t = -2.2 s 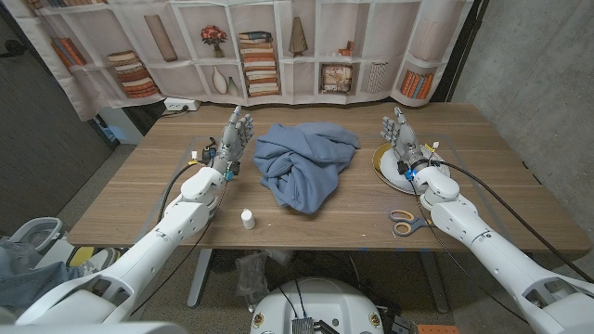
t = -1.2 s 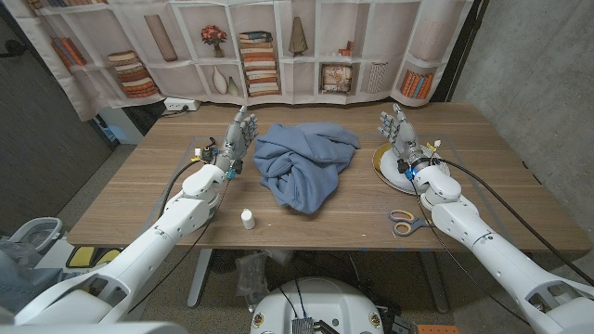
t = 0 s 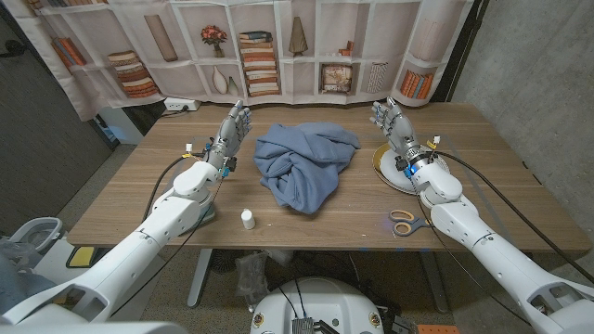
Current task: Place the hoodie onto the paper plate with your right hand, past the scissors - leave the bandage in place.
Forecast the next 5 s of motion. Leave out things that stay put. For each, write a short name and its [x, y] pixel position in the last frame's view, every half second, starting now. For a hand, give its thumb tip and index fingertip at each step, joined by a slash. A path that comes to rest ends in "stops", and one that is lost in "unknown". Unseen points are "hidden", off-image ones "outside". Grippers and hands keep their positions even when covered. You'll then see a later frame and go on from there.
right robot hand: [389, 98]/[375, 103] [387, 95]/[371, 100] [382, 94]/[366, 98] [376, 93]/[360, 97] [369, 92]/[355, 95] [364, 91]/[348, 93] [357, 91]/[343, 92] [353, 91]/[340, 91] [347, 91]/[337, 91] [339, 94]/[333, 92] [333, 95]/[328, 91]

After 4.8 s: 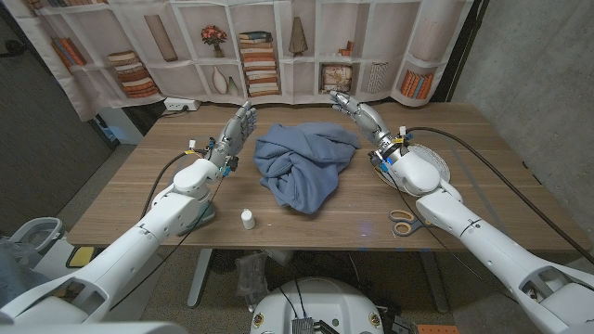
right robot hand: [336, 95]/[330, 92] [328, 96]/[324, 90] [322, 98]/[318, 91] [318, 101]/[315, 91] [314, 103]/[311, 92] [309, 107]/[307, 92] [304, 110]/[304, 91] [300, 115]/[301, 92] [299, 121]/[301, 93] [297, 126]/[299, 94] [295, 130]/[298, 97]

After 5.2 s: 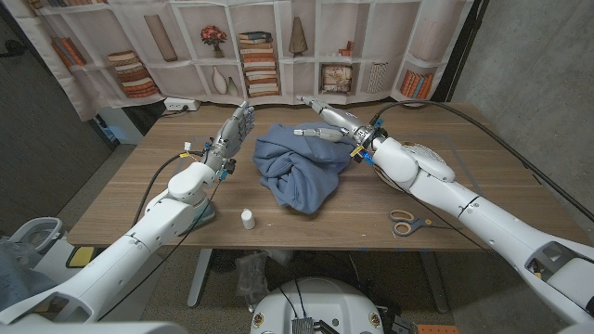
right robot hand: [294, 132]/[298, 97] [290, 134]/[294, 100] [286, 140]/[290, 103] [283, 144]/[285, 105] [280, 149]/[282, 109] [279, 153]/[280, 114] [279, 155]/[279, 119] [280, 158]/[280, 123] [281, 161]/[282, 127] [283, 165]/[284, 130] [285, 167]/[287, 132]

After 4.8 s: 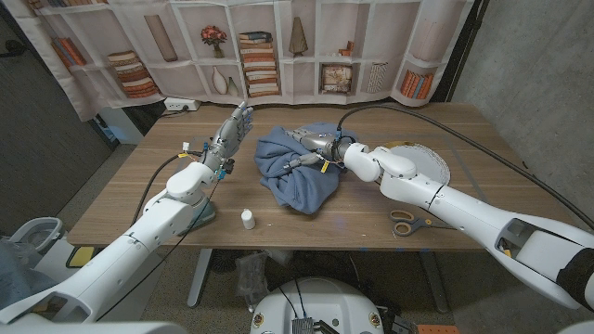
right robot hand: [284, 167]/[286, 132] [286, 168]/[288, 133] [288, 168]/[289, 135] [291, 167]/[290, 137] [296, 164]/[292, 139] [299, 162]/[293, 140] [300, 160]/[292, 138] [300, 157]/[292, 134] [300, 150]/[292, 128] [299, 142]/[291, 120] [299, 134]/[291, 111]

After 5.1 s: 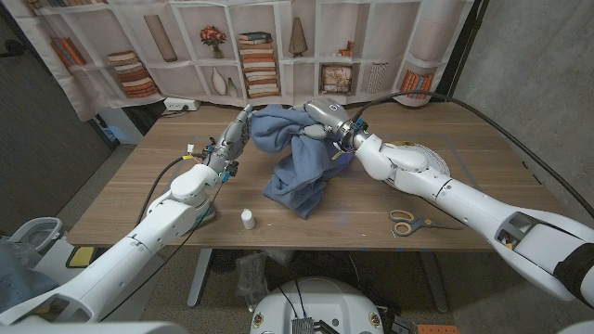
blue hoodie: [302, 154] [301, 150] [301, 146] [301, 140] [301, 133] [302, 126] [302, 119] [303, 113] [304, 108] [306, 105] [309, 103]
right robot hand: [299, 132]/[291, 109] [298, 125]/[292, 99] [298, 117]/[293, 91] [299, 109]/[294, 81] [299, 96]/[296, 67] [297, 83]/[297, 53] [296, 71]/[297, 40] [295, 61]/[299, 27] [296, 52]/[302, 17] [299, 46]/[307, 10] [303, 40]/[312, 3]

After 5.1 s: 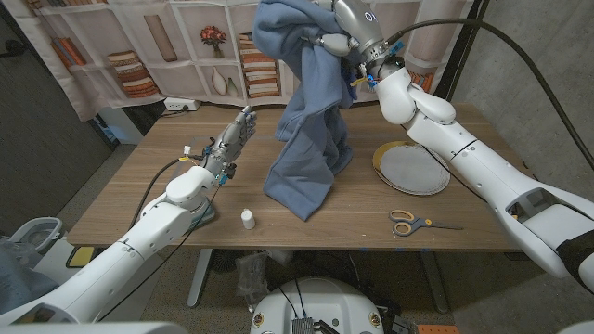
blue hoodie: [309, 102] [312, 101] [317, 100] [322, 100] [327, 100] [335, 99] [344, 100] [353, 101] [361, 102] [369, 105] [377, 109]
left robot hand: [249, 107]/[254, 113] [247, 107]/[254, 114] [247, 107]/[254, 114] [248, 106]/[254, 112] [247, 103]/[254, 109] [248, 102]/[256, 109] [250, 101]/[257, 108] [252, 100]/[258, 107] [255, 98]/[261, 106] [258, 98]/[264, 106] [261, 98]/[268, 107]
right robot hand: [303, 39]/[313, 2] [309, 35]/[321, 1] [318, 30]/[331, 0] [327, 26]/[342, 0] [335, 24]/[351, 0] [348, 23]/[365, 0] [361, 24]/[380, 0] [374, 28]/[395, 1] [386, 32]/[409, 3] [399, 38]/[423, 8] [412, 45]/[436, 14]

